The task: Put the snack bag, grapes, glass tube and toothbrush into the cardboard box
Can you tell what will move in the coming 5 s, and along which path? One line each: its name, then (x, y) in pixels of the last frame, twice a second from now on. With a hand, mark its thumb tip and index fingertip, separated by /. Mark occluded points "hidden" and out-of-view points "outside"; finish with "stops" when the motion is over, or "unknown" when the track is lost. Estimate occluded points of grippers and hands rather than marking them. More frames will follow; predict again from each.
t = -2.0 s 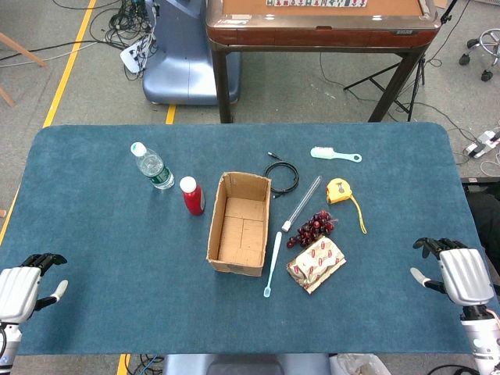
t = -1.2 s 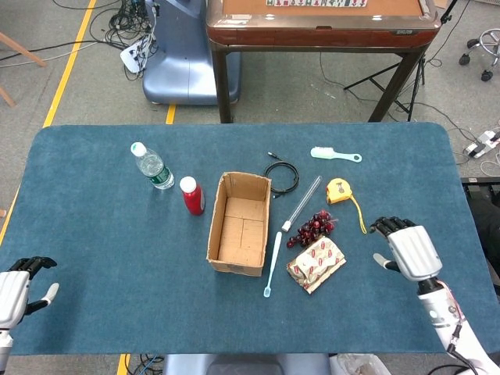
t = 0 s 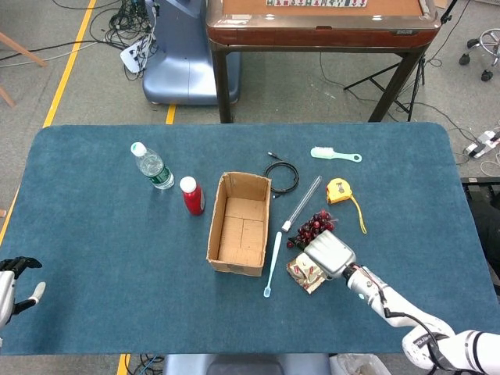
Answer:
gold and red snack bag: (316, 264) (316, 264) (316, 264) (318, 265) (311, 249) (293, 227) (262, 216) (242, 220) (238, 227) stops
left robot hand: (43, 283)/(41, 266) (39, 287)/(33, 282) (38, 290)/(32, 287) (38, 289)/(33, 285) (39, 289)/(35, 284) stops
right robot hand: (324, 277)/(291, 242) (323, 280)/(295, 249) (325, 280)/(301, 253) (325, 279)/(307, 257) (314, 266)/(298, 244) (290, 248)/(274, 226) (257, 238)/(242, 214) (246, 236)/(221, 197) (285, 232)/(260, 187) (322, 229)/(307, 191) (324, 234)/(310, 203)

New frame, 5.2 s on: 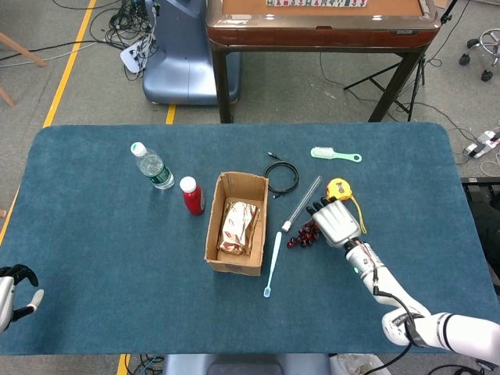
bunch of dark red grapes: (313, 229) (313, 229) (312, 230) (311, 227) (312, 223) (304, 218) (278, 221) (244, 232) (241, 245) stops
right robot hand: (321, 236)/(307, 209) (316, 238)/(303, 212) (315, 237)/(303, 218) (316, 235)/(306, 220) (319, 233)/(307, 219) (314, 233)/(301, 210) (289, 235)/(276, 210) (248, 237)/(228, 208) (240, 238)/(209, 200) (270, 227)/(243, 193) (299, 215)/(285, 189)

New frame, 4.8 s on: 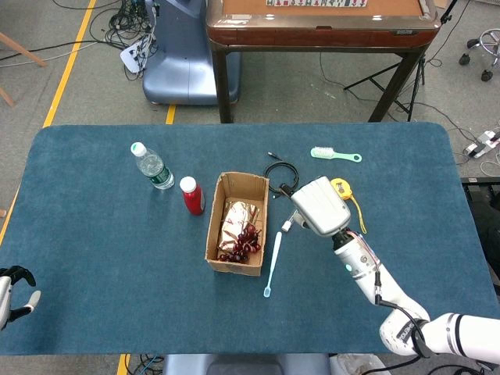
left robot hand: (39, 291)/(34, 286) (39, 291)/(34, 286) (37, 292)/(32, 286) (34, 295)/(29, 288) (33, 299)/(28, 294) (31, 302)/(26, 298) (29, 303)/(24, 298) (30, 302)/(25, 298) (32, 302)/(27, 297) stops
right robot hand: (295, 216)/(280, 189) (306, 214)/(292, 188) (298, 219)/(285, 200) (294, 216)/(279, 198) (293, 216)/(280, 200) (294, 215)/(283, 202) (296, 213)/(287, 205) (299, 213)/(290, 205) (300, 212)/(289, 203) (304, 208)/(293, 198) (302, 207)/(290, 195)

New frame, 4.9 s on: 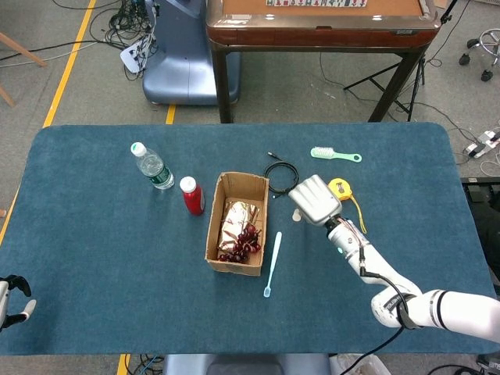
glass tube with white stopper: (304, 198) (297, 194) (275, 203) (246, 219) (235, 227) (230, 230) stops
right robot hand: (303, 208)/(292, 196) (298, 204)/(283, 190) (276, 213)/(260, 199) (250, 232)/(232, 217) (252, 243)/(231, 221) (264, 266)/(243, 246) (276, 287)/(258, 272) (275, 293)/(260, 280) (271, 294)/(257, 282) (266, 294)/(253, 284) (265, 292)/(251, 283)

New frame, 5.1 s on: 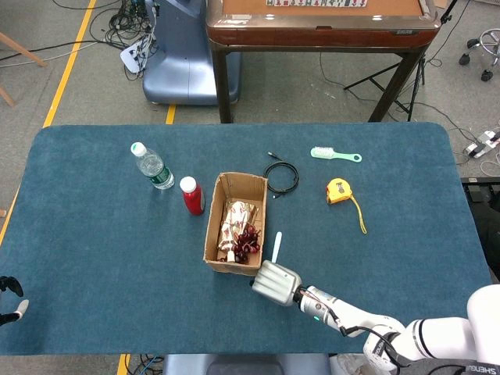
right robot hand: (265, 291)/(251, 283) (269, 288)/(255, 280) (277, 286)/(261, 277) (288, 271)/(273, 259) (294, 262)/(279, 248) (294, 258)/(277, 242) (292, 257)/(274, 242) (290, 257)/(272, 243) (296, 259)/(278, 245) (307, 263)/(291, 248) (310, 269)/(293, 249)

